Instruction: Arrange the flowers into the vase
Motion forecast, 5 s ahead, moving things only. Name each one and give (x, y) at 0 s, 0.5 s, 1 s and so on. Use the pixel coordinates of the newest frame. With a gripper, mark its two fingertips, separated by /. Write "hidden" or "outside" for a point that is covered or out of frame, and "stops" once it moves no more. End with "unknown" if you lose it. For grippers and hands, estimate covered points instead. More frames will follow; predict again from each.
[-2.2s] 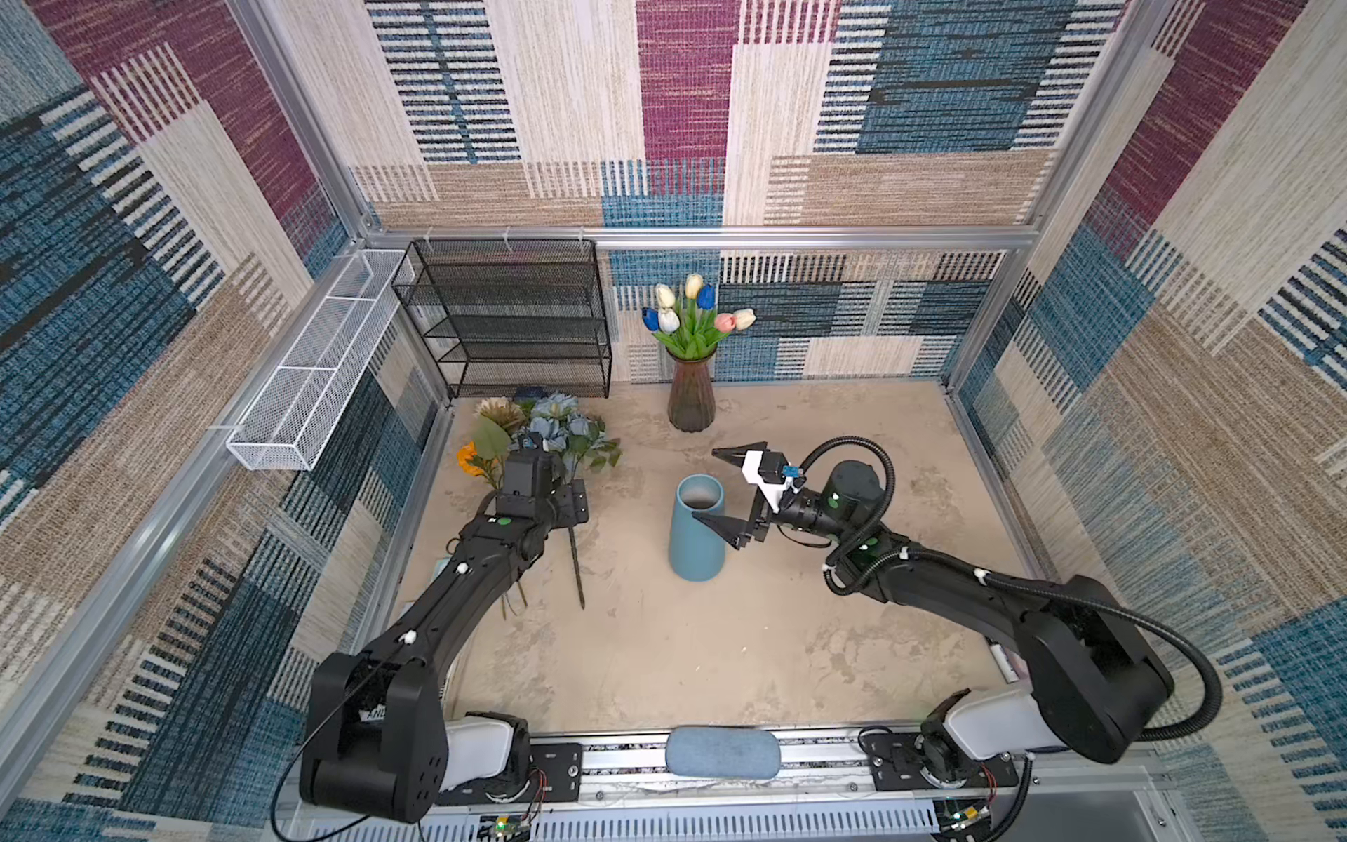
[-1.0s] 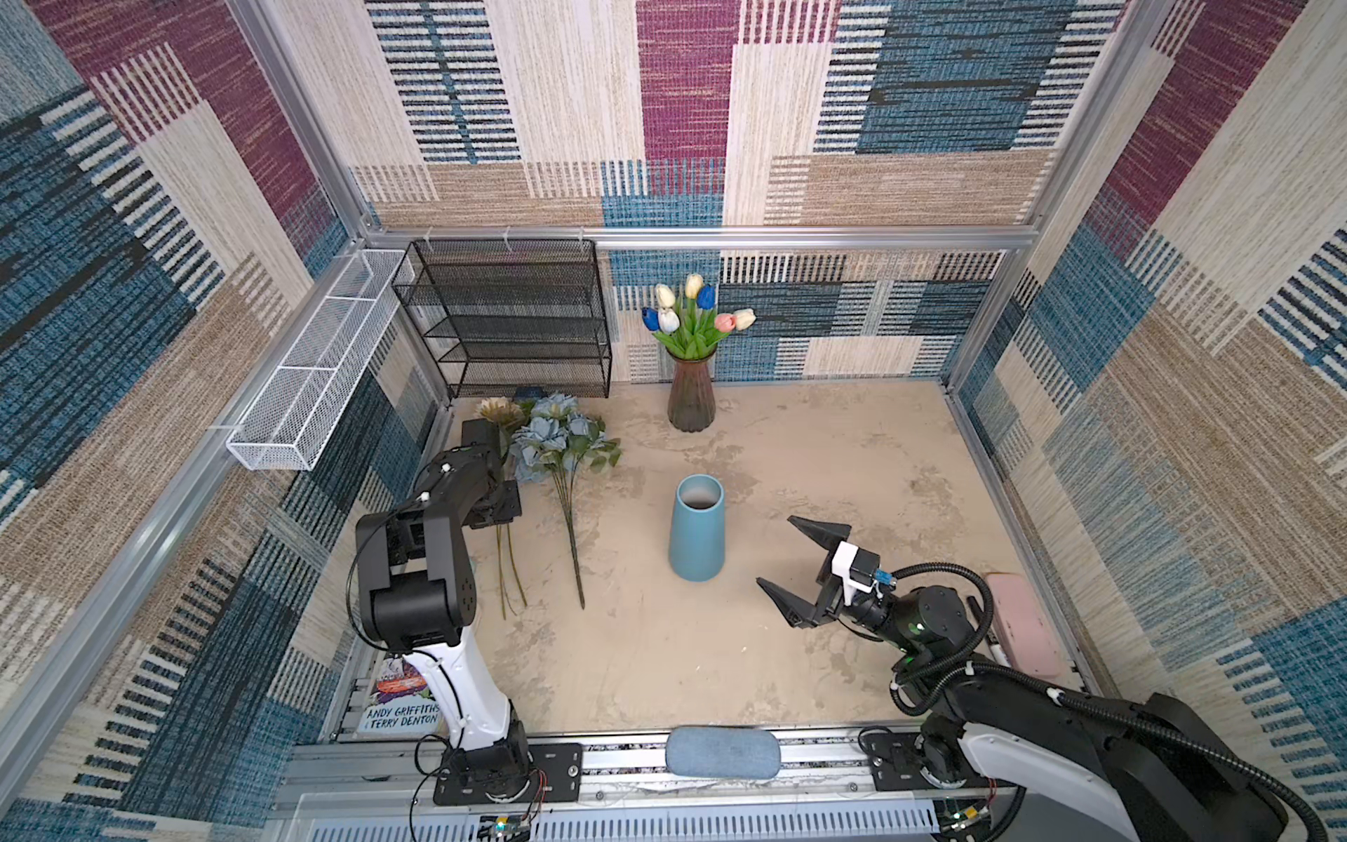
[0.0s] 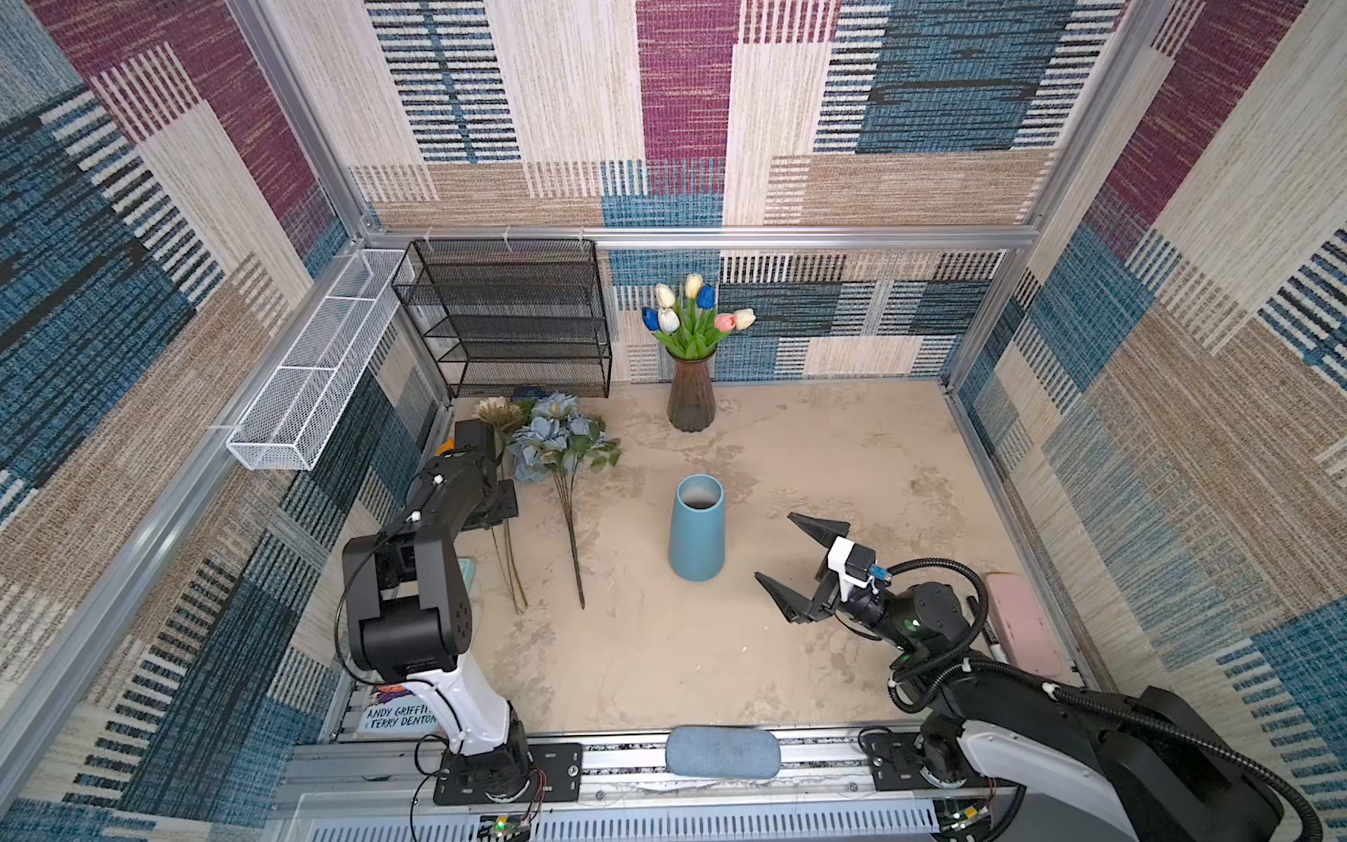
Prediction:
teal ceramic vase: (697, 526) (697, 526) (697, 526) (697, 526) (698, 532) (705, 572) (712, 612) (717, 646) (711, 641) stops
orange flower: (484, 512) (481, 480) (504, 411) (599, 365) (649, 304) (658, 329) (666, 353) (669, 380) (638, 422) (608, 462) (588, 489)
left gripper: (482, 501)/(490, 501) (477, 478)/(485, 478) (510, 432)/(518, 433) (605, 414)/(614, 418) (655, 357)/(663, 361) (659, 383)/(667, 387) (662, 409)/(670, 413) (661, 435)/(670, 439) (632, 461)/(641, 464) (605, 486)/(617, 488) (596, 497)/(619, 501)
right gripper: (754, 573)/(787, 514) (755, 571)/(789, 514) (756, 571)/(789, 514) (755, 573)/(787, 516) (750, 573)/(784, 515) (743, 563)/(776, 509) (735, 552)/(769, 504) (729, 552)/(762, 508) (734, 617)/(760, 576) (738, 676)/(757, 638) (729, 695)/(750, 656)

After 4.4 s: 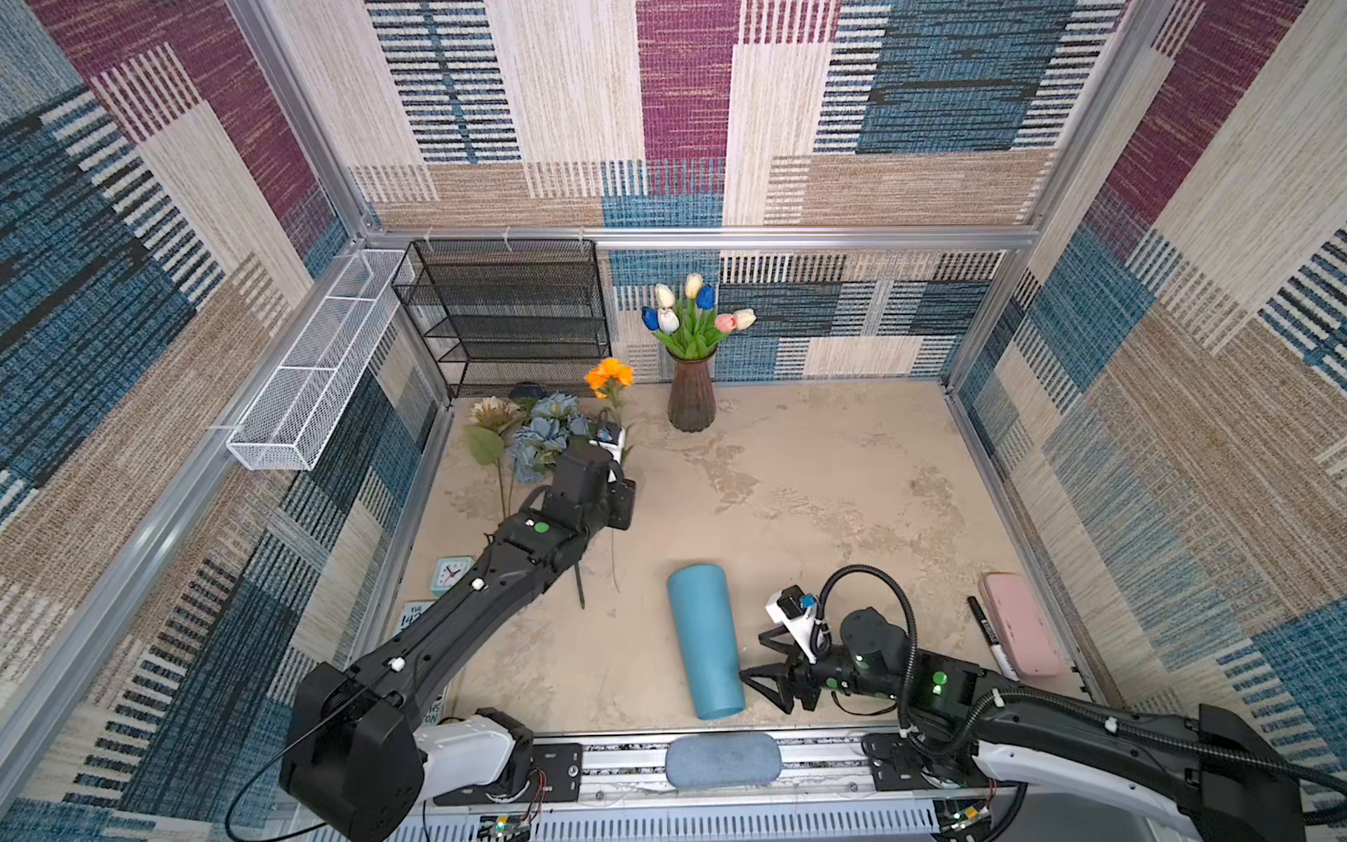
teal ceramic vase: (705, 638) (705, 638) (705, 638) (706, 620) (712, 589) (721, 579) (707, 572) (698, 557) (698, 540) (723, 502) (731, 482)
orange flower: (610, 459) (590, 485) (570, 512) (562, 522) stops
left gripper: (606, 484)/(617, 486) (597, 496)/(618, 499) (589, 507)/(620, 513) (615, 515)/(648, 526) (645, 525)/(676, 528) (660, 537)/(697, 514) (655, 540)/(698, 516) (657, 531)/(699, 506) (647, 509)/(683, 490) (600, 467)/(636, 464) (571, 486)/(607, 490)
right gripper: (739, 674)/(758, 636) (730, 693)/(751, 653) (721, 712)/(744, 671) (725, 693)/(748, 663) (747, 650)/(763, 637) (766, 634)/(776, 619) (754, 592)/(767, 581) (729, 521)/(743, 513) (720, 492)/(731, 480) (740, 457)/(753, 448) (737, 440)/(748, 432)

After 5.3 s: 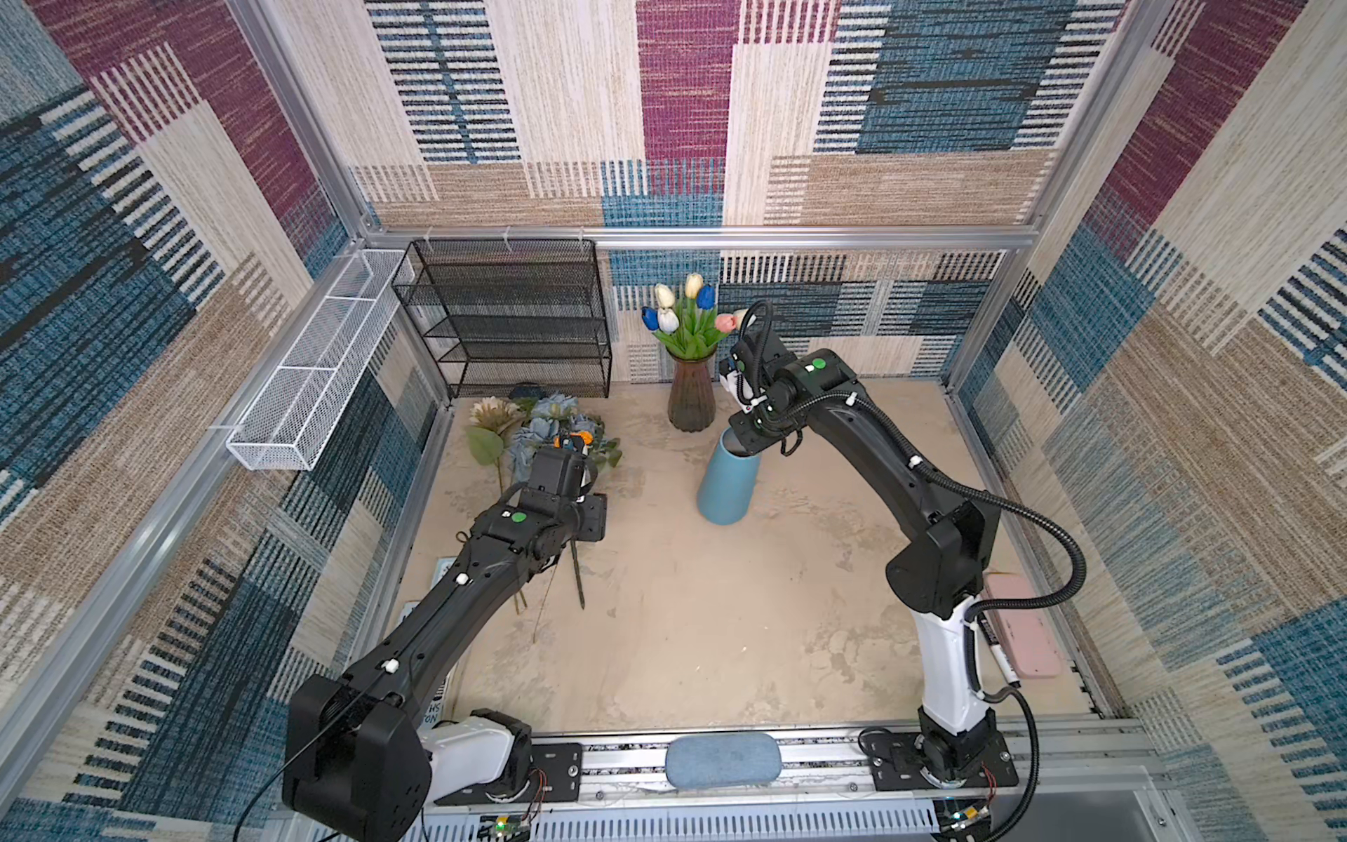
orange flower: (562, 522) (562, 522) (562, 522) (562, 522) (562, 522) (568, 526) (569, 528) (568, 528) (555, 517) (533, 499) (584, 424)
left gripper: (562, 501)/(598, 505) (557, 506)/(593, 510) (549, 522)/(583, 527) (547, 531)/(574, 534) (552, 529)/(566, 530) (559, 526)/(570, 527) (556, 532)/(575, 534) (553, 547)/(569, 549) (548, 543)/(558, 545) (538, 526)/(548, 526) (595, 473)/(605, 476)
right gripper: (730, 434)/(743, 427) (718, 409)/(736, 427) (751, 396)/(773, 404) (780, 434)/(825, 415) (788, 453)/(842, 424) (792, 486)/(844, 450) (792, 531)/(840, 488) (793, 553)/(840, 506) (795, 555)/(843, 509) stops

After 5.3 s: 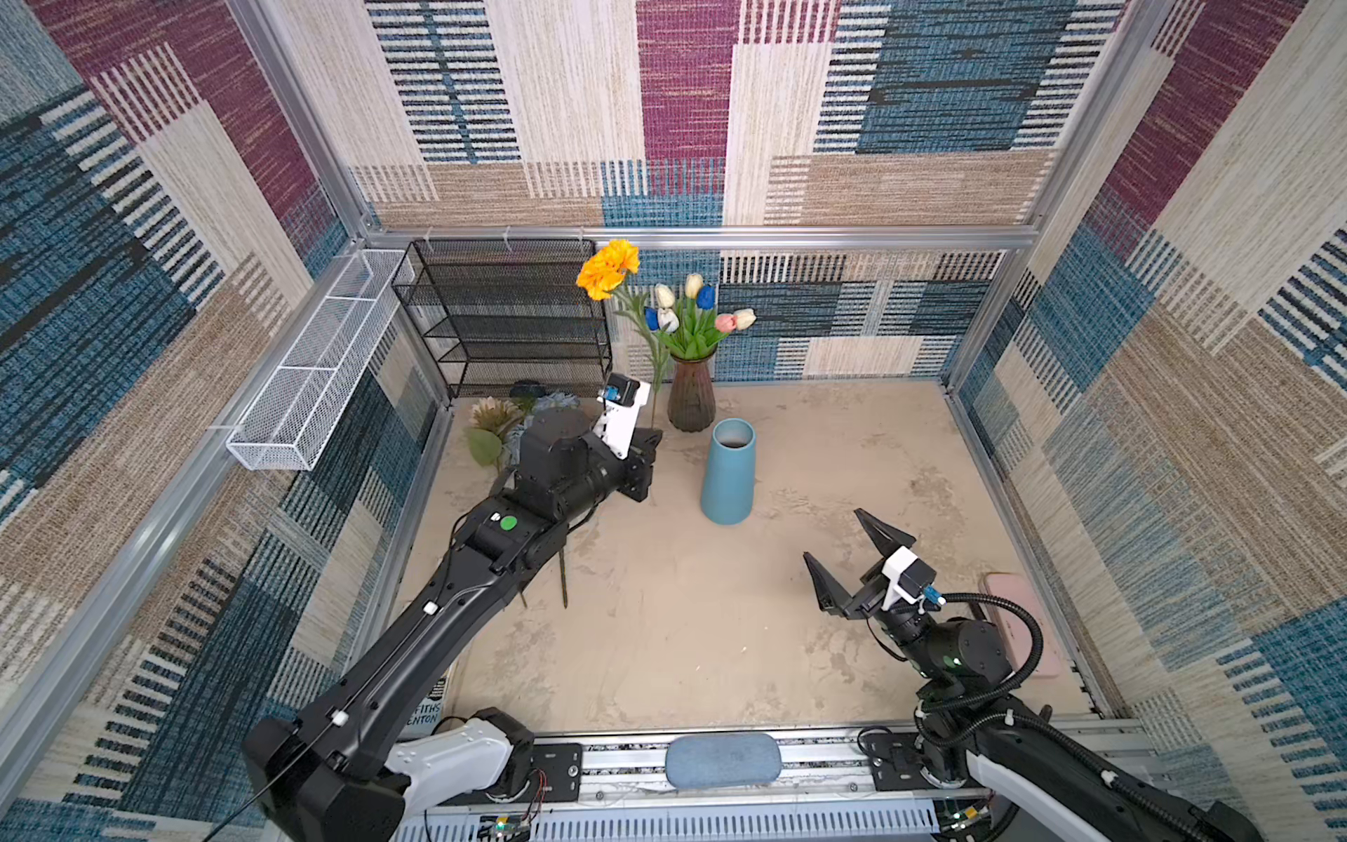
orange flower: (636, 362) (709, 287) (727, 335) (742, 383) (756, 408) stops
cream sunflower: (499, 488) (499, 488) (499, 488) (499, 488) (499, 488) (498, 488) (493, 488) (488, 488) (484, 488) (484, 486) (479, 463)
left gripper: (648, 432)/(659, 436) (725, 354)/(733, 360) (737, 381)/(745, 388) (738, 419)/(748, 426) (716, 426)/(735, 434) (605, 434)/(633, 438) (482, 482)/(513, 484) (482, 491)/(509, 492) (485, 495)/(505, 495) (493, 492)/(503, 492) (499, 486)/(509, 486)

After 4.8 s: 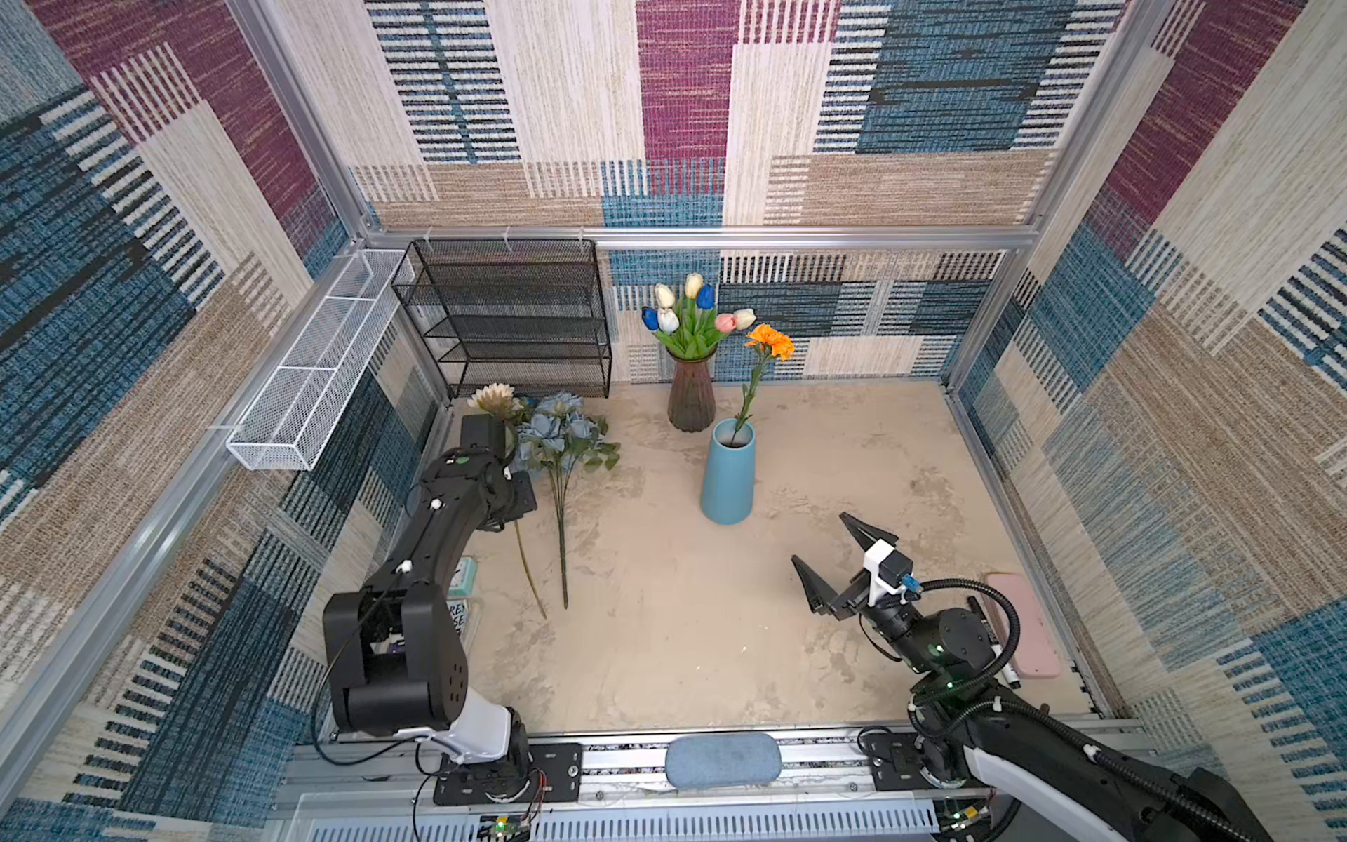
cream sunflower: (484, 480) (471, 438) (548, 447) (601, 502) (633, 535) (633, 533) (631, 518) (644, 444) (690, 278) (723, 275) (743, 318)
blue rose: (516, 486) (503, 438) (567, 446) (622, 499) (655, 530) stops
left gripper: (499, 495)/(509, 495) (499, 474)/(509, 474) (552, 481)/(567, 482) (586, 509)/(610, 512) (619, 530)/(644, 533) (625, 530)/(640, 531) (627, 518)/(635, 519) (635, 469)/(643, 473) (690, 347)/(699, 354) (725, 331)/(733, 337) (739, 359)/(747, 365)

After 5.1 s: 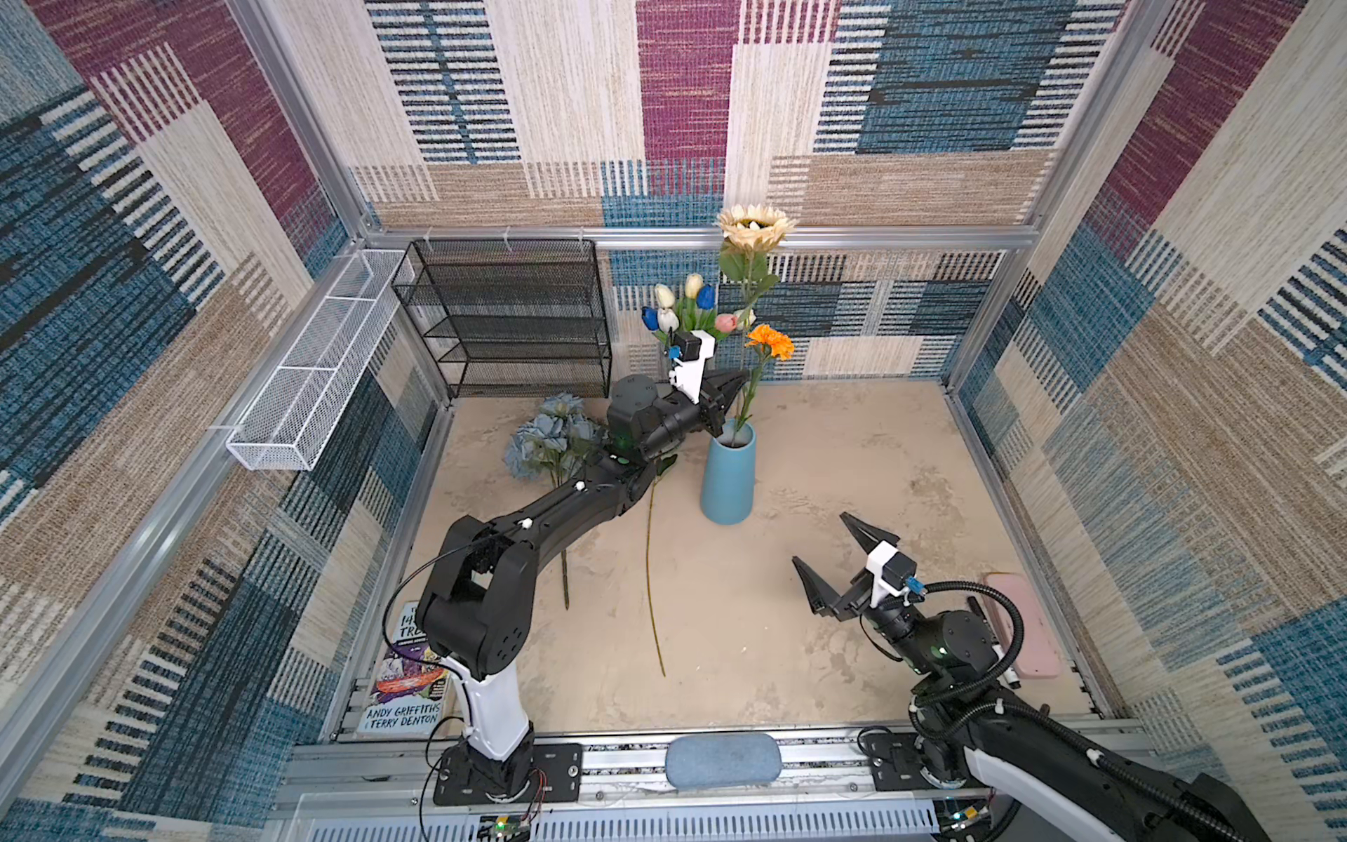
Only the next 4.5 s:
cream sunflower: (745, 333) (754, 366) (756, 379) stops
blue rose: (655, 530) (655, 530) (655, 530) (655, 530) (655, 530) (655, 530) (651, 528) (644, 521) (644, 487) (676, 340)
left gripper: (739, 370)/(747, 377) (743, 400)/(751, 406) (741, 410)/(754, 419) (705, 419)/(735, 429) (638, 495)/(671, 499) (638, 507)/(663, 509) (641, 505)/(652, 505) (635, 498)/(645, 499) (636, 471)/(646, 473) (667, 362)/(676, 367)

